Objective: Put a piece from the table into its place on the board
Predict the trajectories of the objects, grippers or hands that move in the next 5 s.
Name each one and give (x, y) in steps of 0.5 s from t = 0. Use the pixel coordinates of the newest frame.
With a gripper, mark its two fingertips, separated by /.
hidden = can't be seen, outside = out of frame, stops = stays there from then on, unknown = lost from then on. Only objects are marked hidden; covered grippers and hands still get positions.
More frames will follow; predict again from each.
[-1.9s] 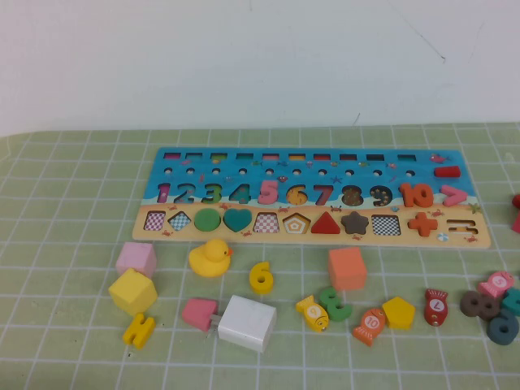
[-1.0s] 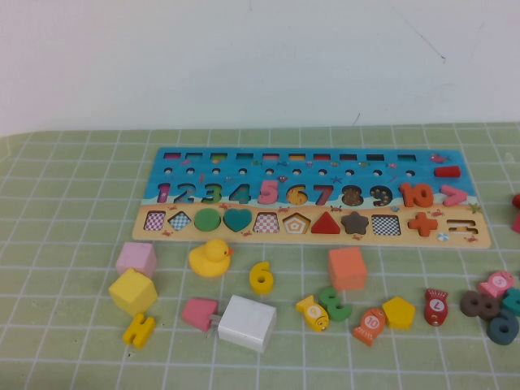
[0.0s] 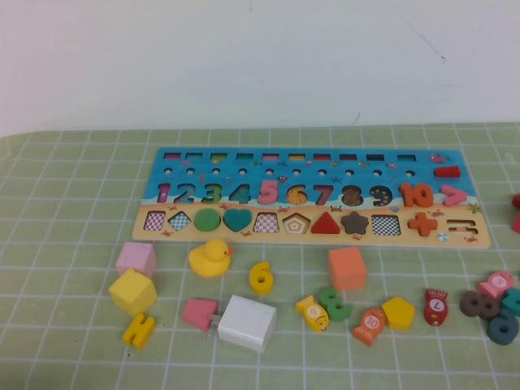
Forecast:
robot's left gripper: outside outside outside outside (10, 212)/(10, 212) (229, 229)/(229, 229) (275, 248)/(293, 254) (263, 261)/(300, 268) (257, 267)/(288, 274) (270, 250)/(292, 256) (303, 183)/(325, 188)

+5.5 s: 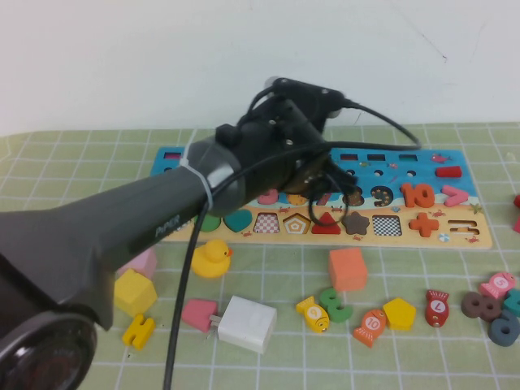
robot's left gripper: (304, 170)/(324, 174) (296, 172)/(316, 175) (300, 183)/(320, 185) (301, 186)/(320, 189) (296, 183)/(324, 188) (301, 136)/(322, 141) outside outside outside outside outside

